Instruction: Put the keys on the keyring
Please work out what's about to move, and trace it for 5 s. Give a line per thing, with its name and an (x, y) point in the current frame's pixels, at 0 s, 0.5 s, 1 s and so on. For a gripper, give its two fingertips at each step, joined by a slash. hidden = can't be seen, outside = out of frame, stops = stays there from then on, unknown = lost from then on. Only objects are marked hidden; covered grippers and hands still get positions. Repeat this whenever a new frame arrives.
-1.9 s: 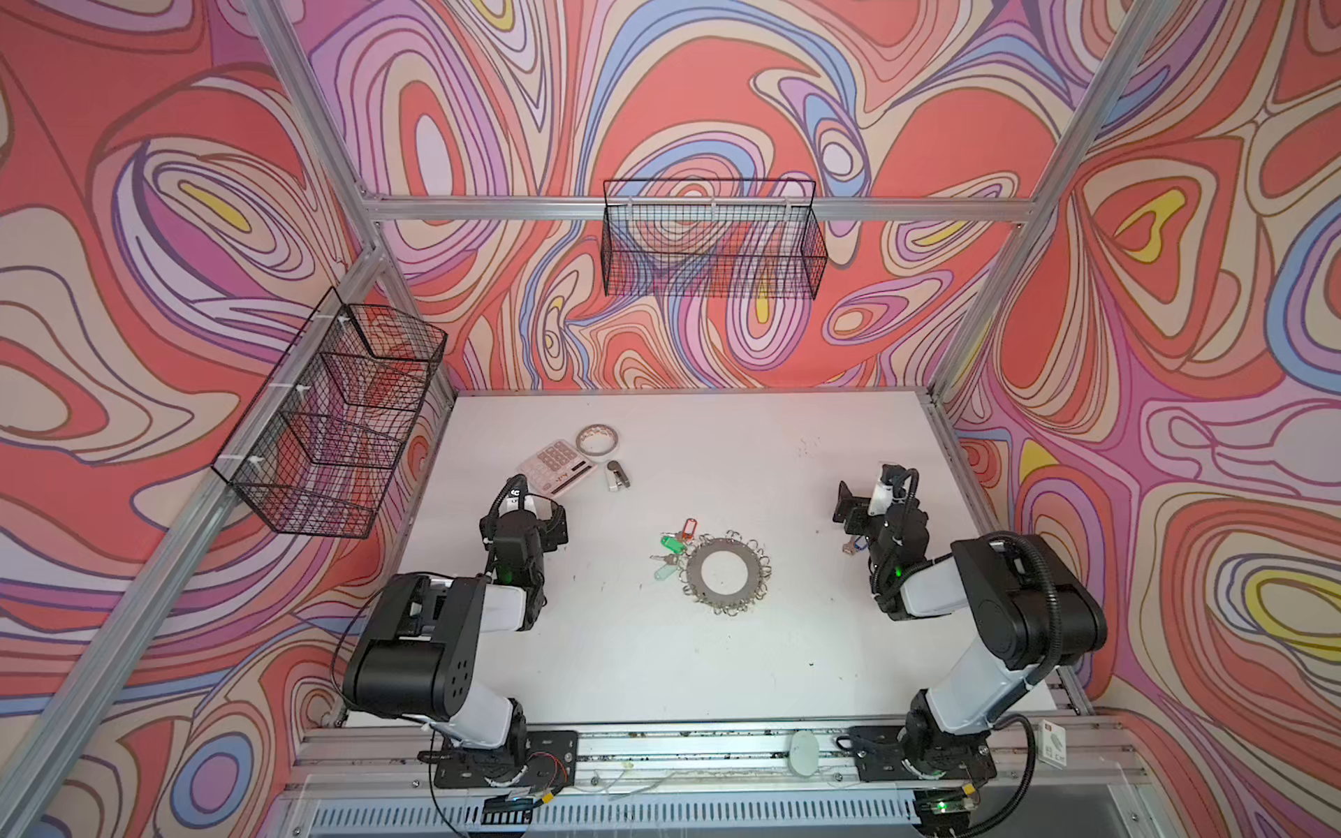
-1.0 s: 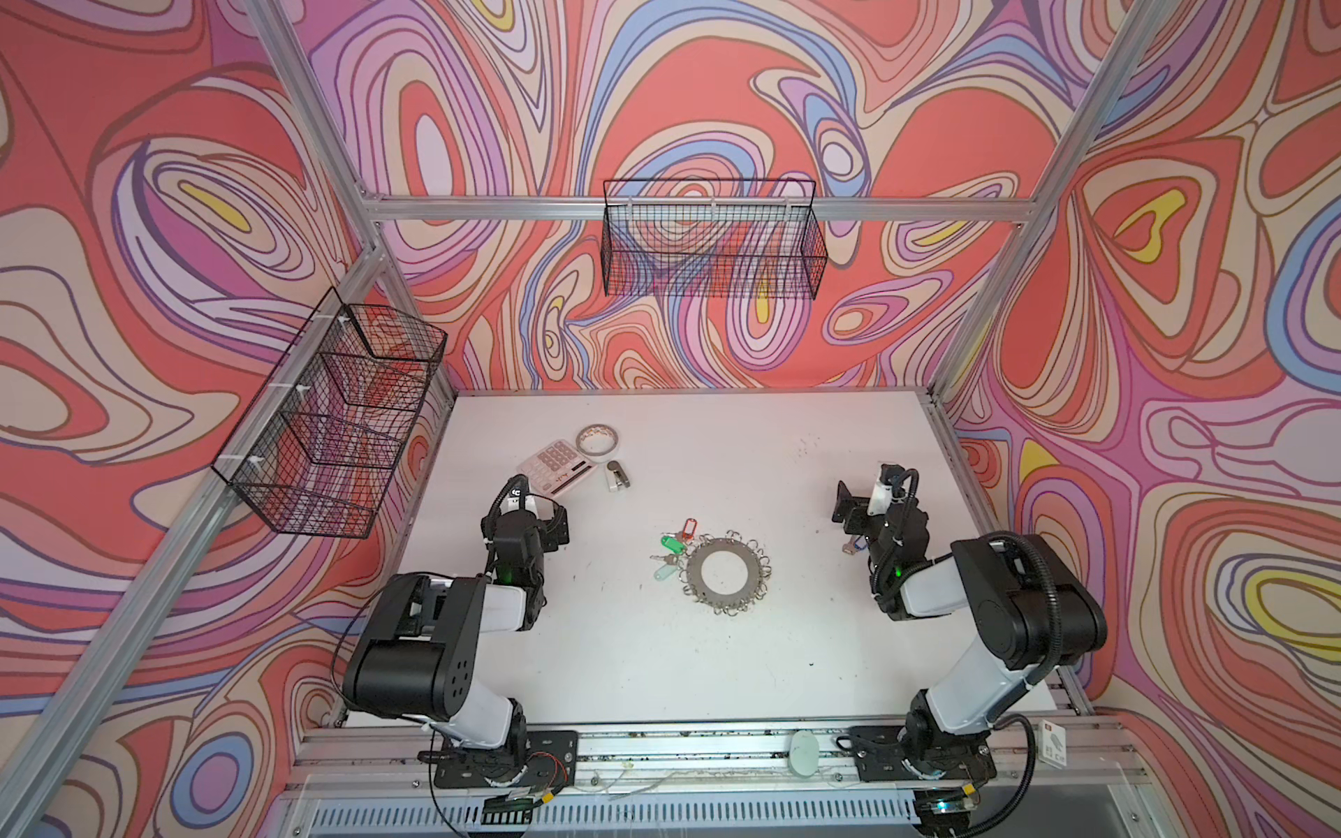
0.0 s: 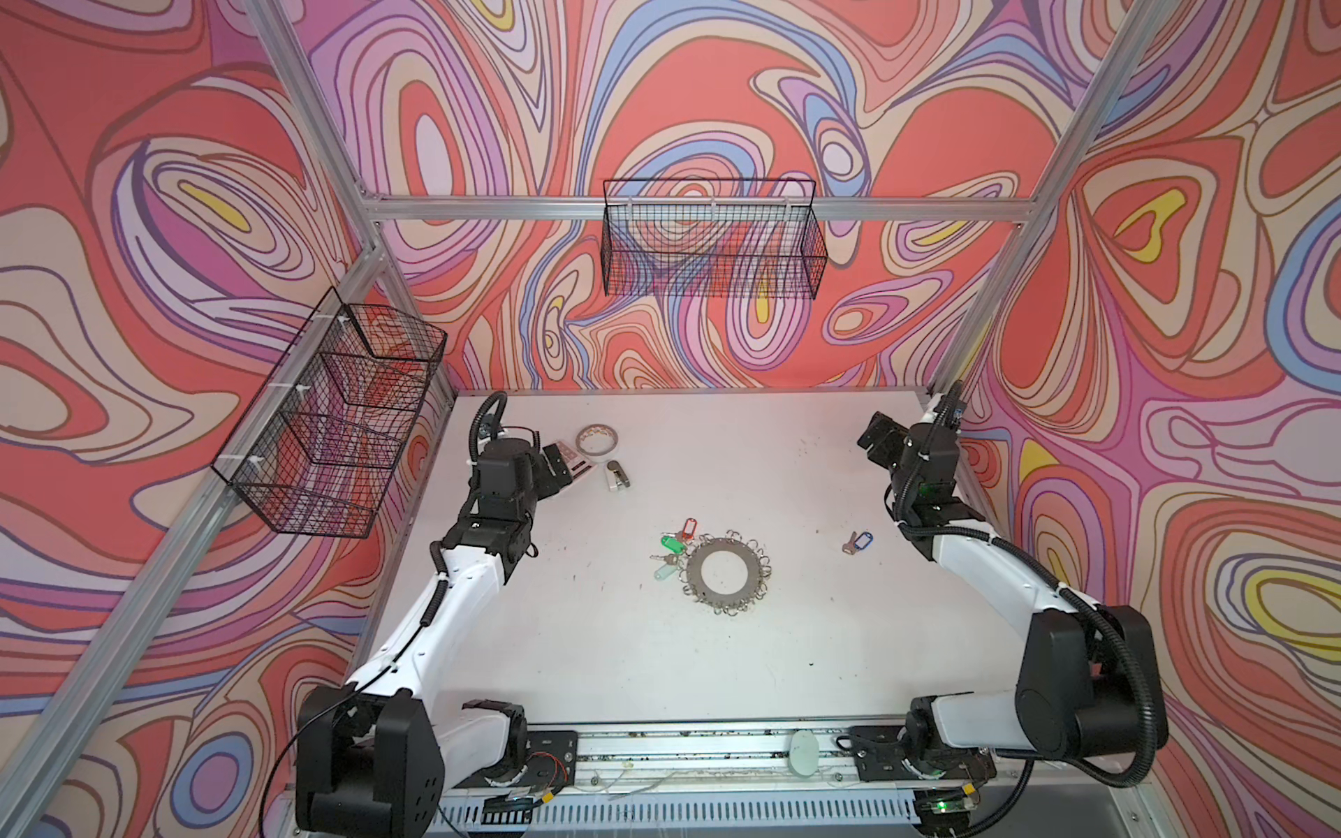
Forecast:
metal keyring disc with tagged keys: (725, 572) (725, 572) (725, 572) (724, 572) (723, 572) (722, 572) (735, 570) (741, 559) (749, 549) (757, 538) (765, 534)
robot's left gripper: (504, 473)/(555, 453) (629, 589)/(661, 582) (670, 581)/(687, 579) (679, 580)/(687, 579) (683, 579)/(683, 579) (687, 566)/(687, 566) (723, 546)/(723, 546) (733, 546)/(733, 546) (749, 526)/(749, 526) (754, 514)/(754, 514) (758, 501)/(758, 501)
robot's right gripper: (875, 417)/(919, 440) (754, 542)/(776, 543) (749, 563)/(767, 563) (752, 568)/(767, 567) (754, 570)/(766, 570) (765, 540)/(773, 540) (786, 513)/(794, 514) (770, 516)/(779, 516) (776, 503)/(810, 496) (774, 499)/(791, 492) (772, 493)/(780, 486)

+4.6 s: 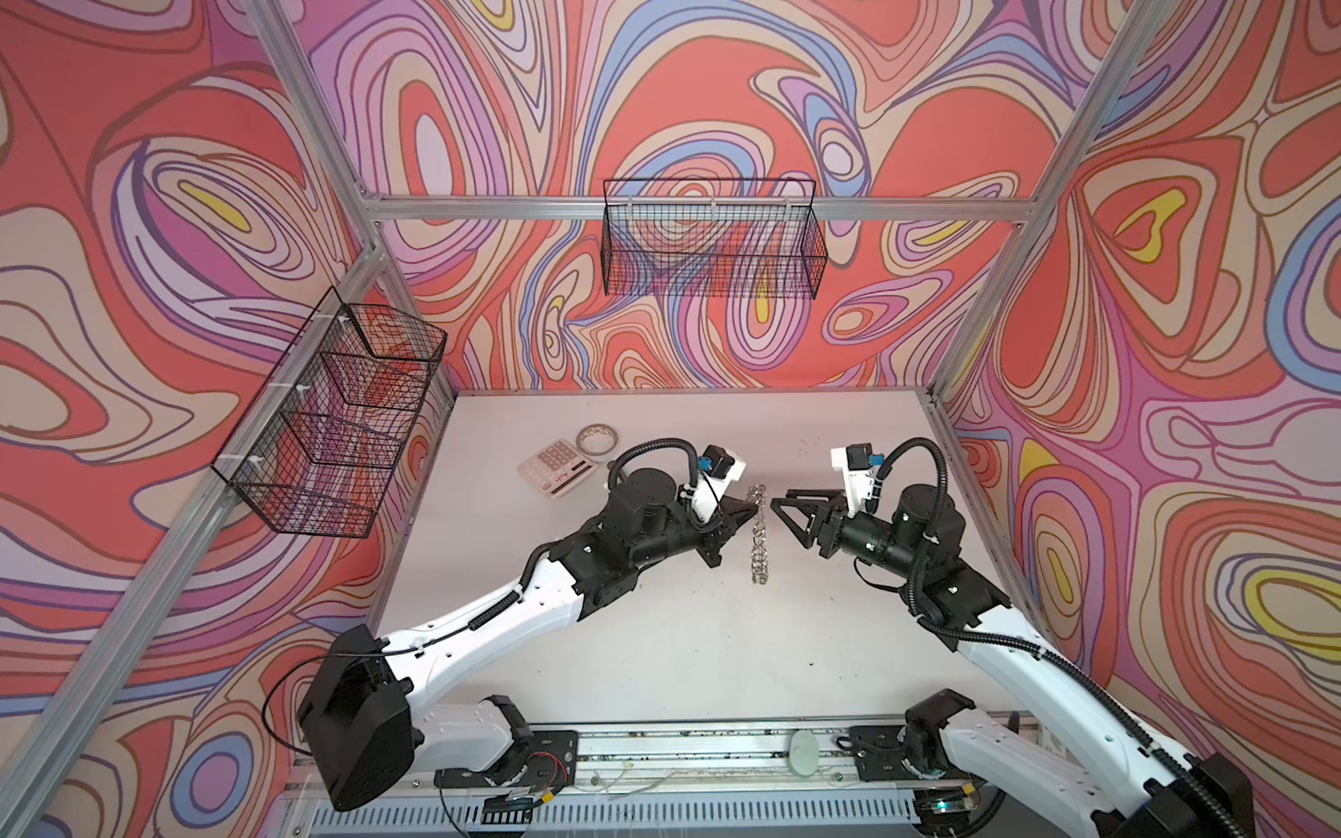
metal keyring disc with tagged keys: (758, 536) (767, 533) (775, 530) (771, 520) (786, 524) (773, 530) stops
robot's right gripper: (773, 502)/(787, 495) (774, 491)/(782, 484) (778, 481)/(783, 475) (776, 482)/(777, 476) (773, 480)/(774, 477) (766, 480)/(768, 478) (767, 487)/(768, 485) (774, 478)/(774, 475) (772, 475)/(771, 473) (767, 479)/(767, 478) (762, 482)/(762, 482)

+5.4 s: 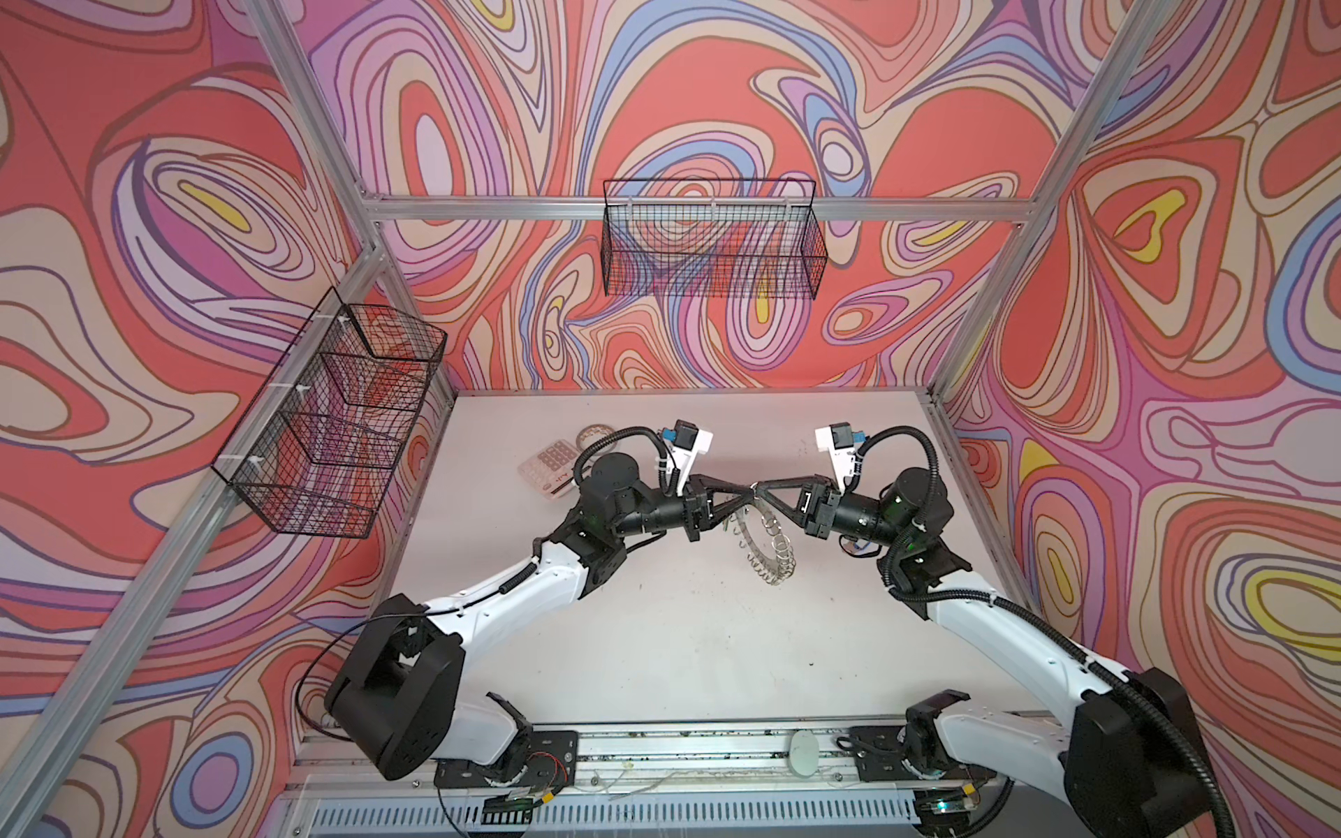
metal keyring disc with tagged keys: (763, 541) (752, 534) (719, 551) (727, 559) (727, 563) (734, 566) (737, 565) (734, 566) (738, 545) (744, 537) (752, 543)
robot's left gripper: (751, 493)/(752, 494) (701, 493)/(716, 515) (704, 506)/(712, 535) (721, 512)/(724, 528) (726, 521)/(728, 531) (732, 525)/(733, 531) (735, 533)/(735, 533) (731, 525)/(731, 525) (737, 503)/(737, 503) stops
robot's right gripper: (758, 487)/(758, 487) (755, 495)/(755, 495) (734, 513)/(734, 513) (733, 521)/(733, 521) (732, 523)/(732, 523) (732, 524)/(732, 524) (735, 526)/(737, 518) (765, 482)/(779, 462) (757, 495)/(763, 482) (749, 501)/(750, 495) (746, 499)/(747, 496)

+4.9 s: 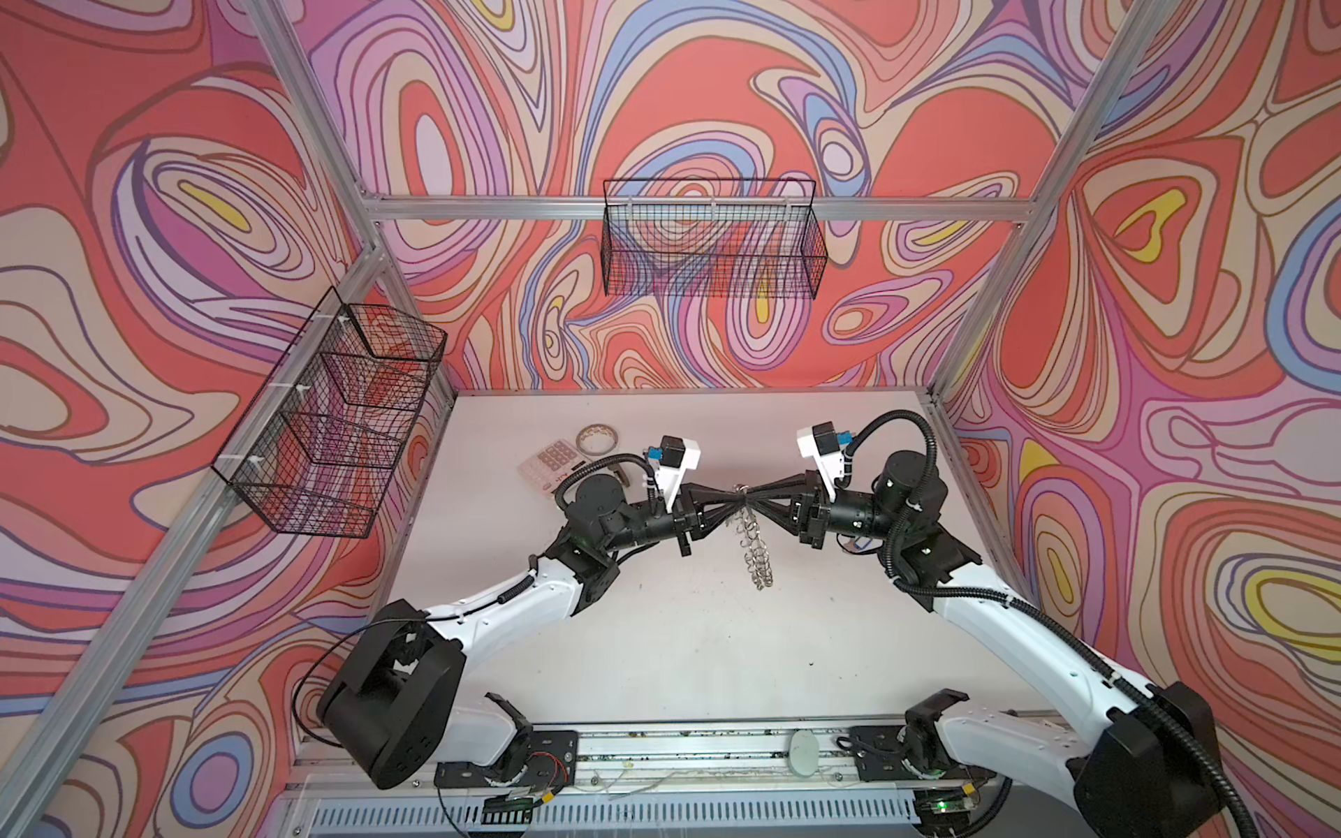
metal keyring disc with tagged keys: (752, 543) (754, 544) (747, 554) (742, 553) (747, 548) (752, 546) (743, 554) (734, 562) (727, 567) stops
robot's left gripper: (745, 501)/(745, 501) (745, 502)/(745, 502) (743, 523)/(743, 523) (742, 522)/(742, 522) (744, 516)/(744, 516) (746, 514)/(746, 514) (742, 514)/(742, 514) (711, 505)/(718, 517) (718, 519)/(722, 546) (729, 527)/(731, 540) (733, 535)/(733, 536)
robot's right gripper: (747, 498)/(747, 496) (747, 498)/(747, 498) (751, 497)/(751, 497) (758, 502)/(761, 491) (752, 506)/(752, 498) (750, 507)/(750, 504) (748, 507)/(748, 507) (745, 520)/(745, 520) (738, 529)/(738, 529) stops

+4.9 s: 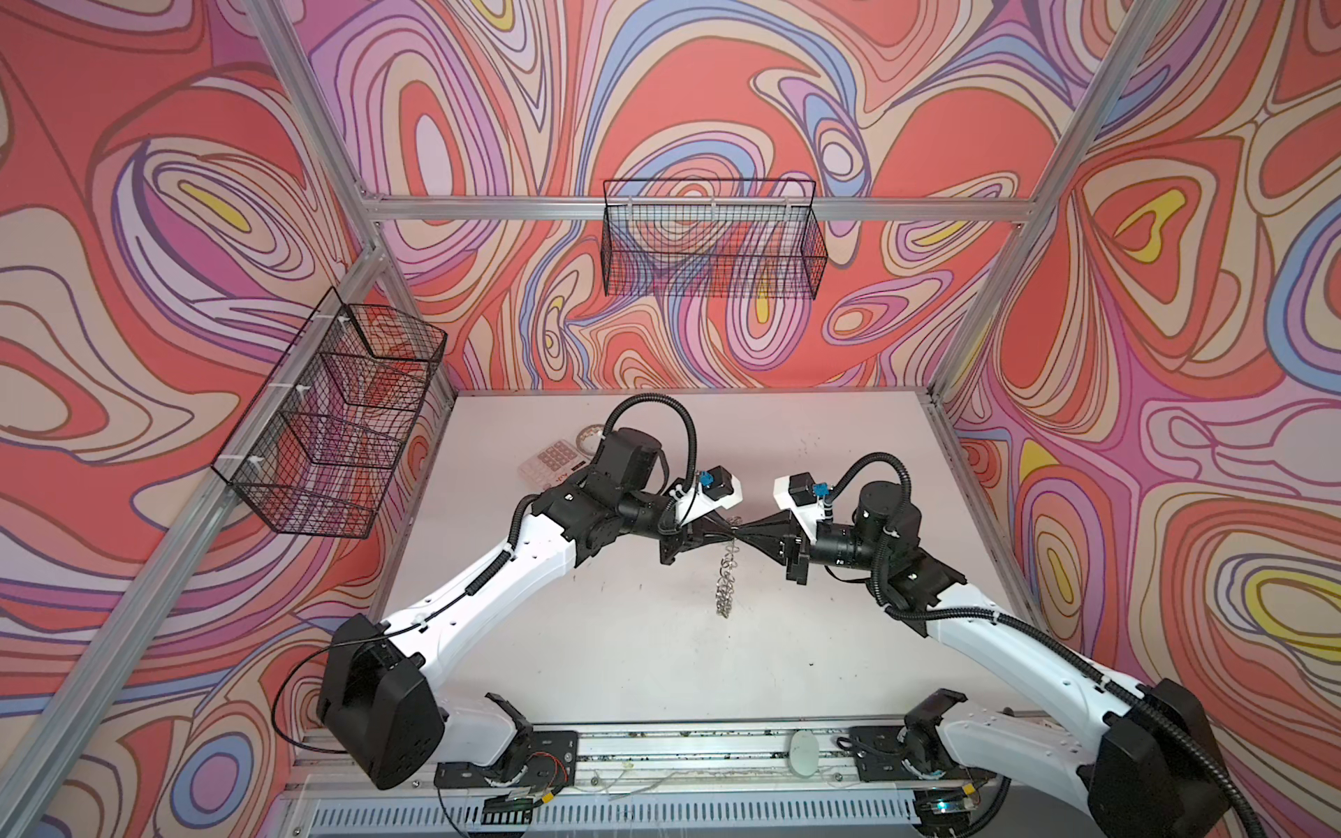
robot's right gripper: (735, 533)/(735, 533) (737, 532)/(751, 499) (747, 504)/(781, 484) (753, 506)/(789, 494) (749, 512)/(784, 501) (754, 510)/(789, 501) (744, 521)/(763, 510) (740, 525)/(745, 518) (739, 524)/(740, 524) stops

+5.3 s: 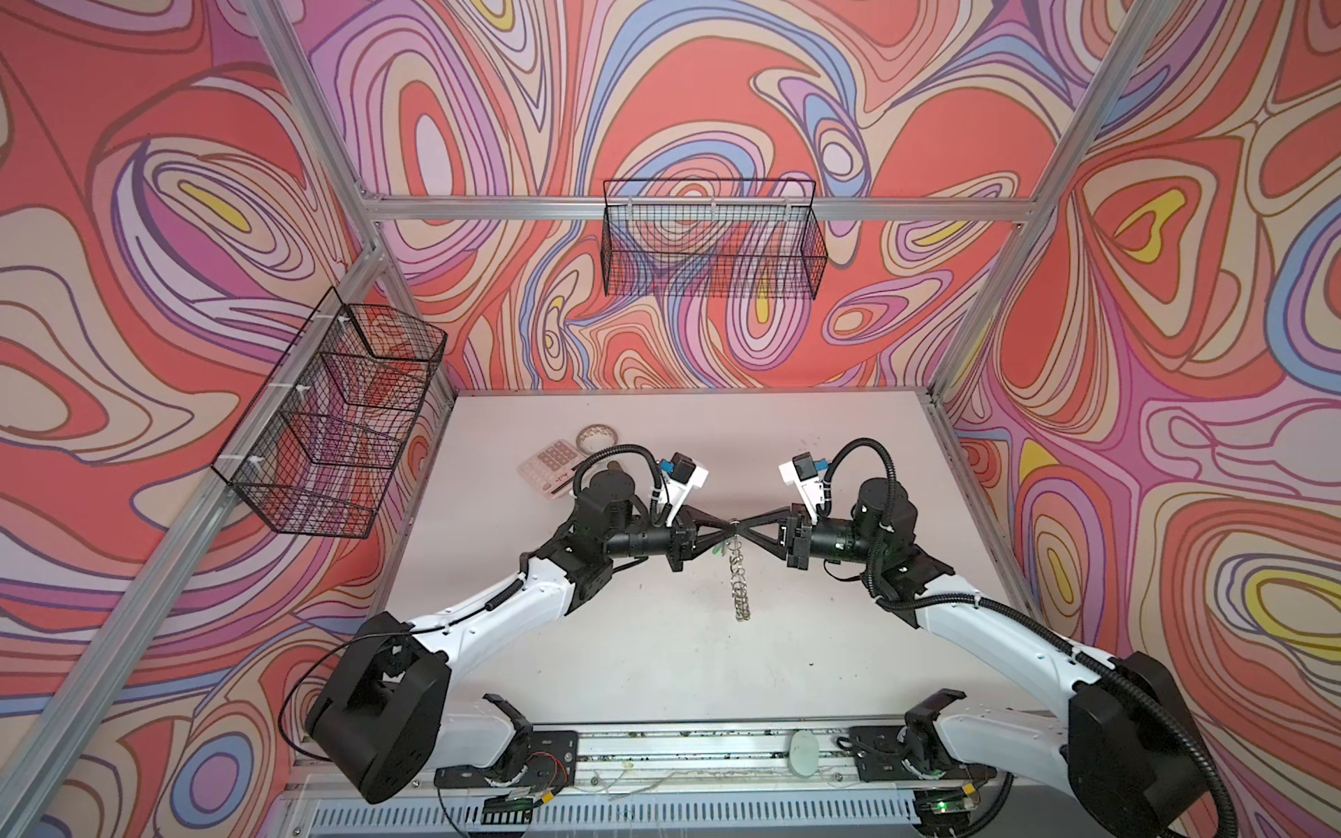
metal keyring disc with tagged keys: (738, 572) (738, 568) (736, 558) (735, 549) (765, 515) (788, 494) (876, 500) (870, 522) (845, 519) (817, 517) (805, 522)
robot's left gripper: (735, 531)/(735, 531) (732, 528)/(735, 533) (691, 485)/(717, 511) (660, 483)/(688, 491) (667, 498)/(690, 489) (641, 495)/(653, 473) (674, 494)/(697, 487) (677, 508)/(703, 503) stops
robot's right gripper: (736, 529)/(736, 528) (735, 532)/(735, 532) (739, 526)/(739, 526) (757, 505)/(757, 505) (776, 485)/(776, 485) (814, 467)/(814, 467) (907, 473)/(907, 473) (904, 507)/(904, 507) (871, 515)/(871, 515) (824, 532)/(824, 532) (788, 535)/(788, 535)

